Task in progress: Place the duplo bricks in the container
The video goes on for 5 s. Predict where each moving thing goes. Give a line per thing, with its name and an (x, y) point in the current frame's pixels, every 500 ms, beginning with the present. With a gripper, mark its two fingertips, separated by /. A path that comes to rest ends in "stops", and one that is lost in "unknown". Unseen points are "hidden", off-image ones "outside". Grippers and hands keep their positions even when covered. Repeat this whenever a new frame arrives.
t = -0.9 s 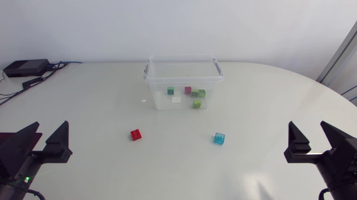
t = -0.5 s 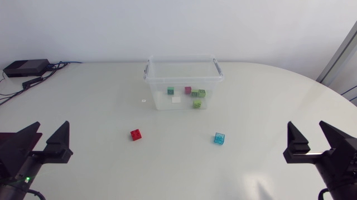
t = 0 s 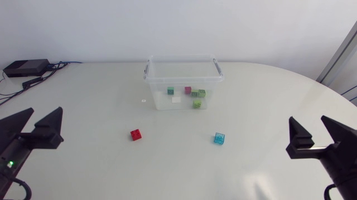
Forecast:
red duplo brick: (136, 135) (136, 135) (136, 135) (137, 136) (142, 136) (151, 106) (161, 63) (163, 89) (166, 92) stops
translucent blue duplo brick: (219, 138) (219, 138) (219, 138) (219, 138) (219, 138) (219, 138) (224, 130) (218, 81) (203, 54) (186, 91) (176, 100)
robot's left gripper: (36, 111)/(67, 111) (82, 98)/(105, 102) (123, 124)/(134, 139) (134, 136)/(137, 147) (140, 136)/(141, 142) (149, 107)/(150, 114) (159, 63)/(163, 68) (149, 58)/(163, 67) (117, 42)/(137, 54) (80, 50)/(107, 65) (44, 66)/(77, 82)
robot's right gripper: (285, 120)/(319, 119) (265, 111)/(291, 109) (251, 134)/(270, 127) (230, 151)/(240, 133) (225, 155)/(232, 137) (217, 149)/(222, 136) (221, 141)/(224, 135) (216, 85)/(220, 79) (198, 54)/(204, 49) (192, 62)/(207, 51) (248, 46)/(275, 32)

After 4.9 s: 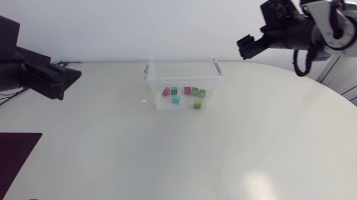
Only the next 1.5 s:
robot's left gripper: (52, 63)/(84, 78) (21, 82)/(59, 96) (30, 103)/(67, 112) (42, 119)/(75, 123)
robot's right gripper: (234, 47)/(259, 34) (294, 61)/(332, 53) (301, 91)/(341, 87) (287, 115)/(322, 114)

